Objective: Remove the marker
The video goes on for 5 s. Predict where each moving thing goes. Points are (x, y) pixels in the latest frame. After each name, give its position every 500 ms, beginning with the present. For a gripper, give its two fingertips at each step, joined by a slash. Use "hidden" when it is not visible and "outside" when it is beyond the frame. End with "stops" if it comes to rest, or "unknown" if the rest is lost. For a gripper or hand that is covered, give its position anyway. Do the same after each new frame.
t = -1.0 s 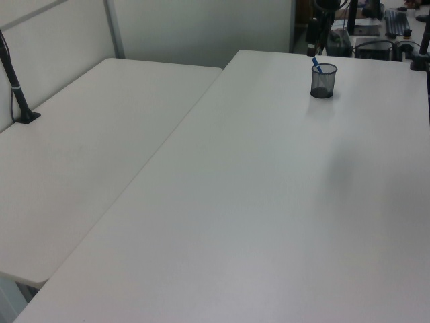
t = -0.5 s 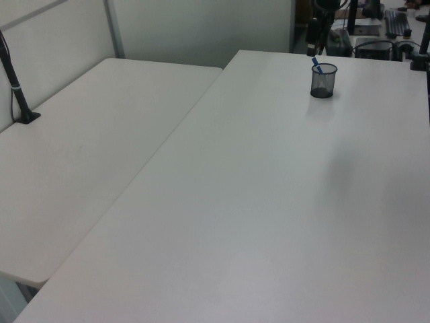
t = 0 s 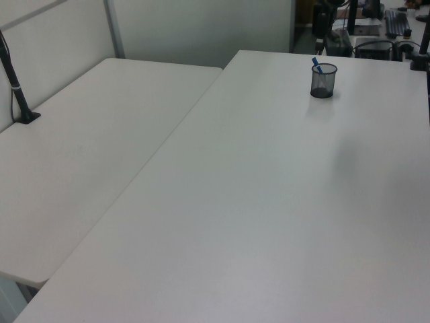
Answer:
blue and white marker: (322, 75) (322, 75) (322, 75) (322, 75) (322, 76) (321, 74) (322, 55) (322, 57) (318, 101) (309, 138) (302, 149)
gripper: (328, 38)/(320, 51) (343, 13)/(334, 28) (332, 39)/(319, 53) (324, 51)/(310, 61) (315, 60)/(308, 65) (312, 58)/(309, 60) (313, 31)/(310, 32) (315, 28)/(312, 29) (295, 101)/(293, 103) (287, 133)/(285, 136) (283, 138)/(281, 141)

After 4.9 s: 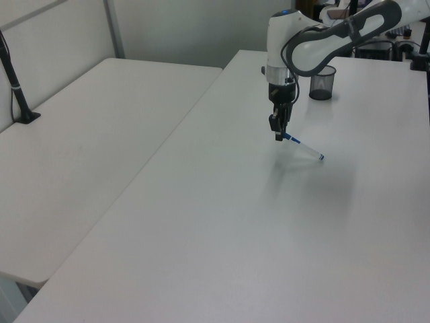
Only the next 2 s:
blue and white marker: (303, 147) (299, 155) stops
gripper: (283, 138)/(281, 140) (286, 132)/(278, 141) (285, 109)/(273, 120) (329, 43)/(314, 53) (335, 34)/(321, 46)

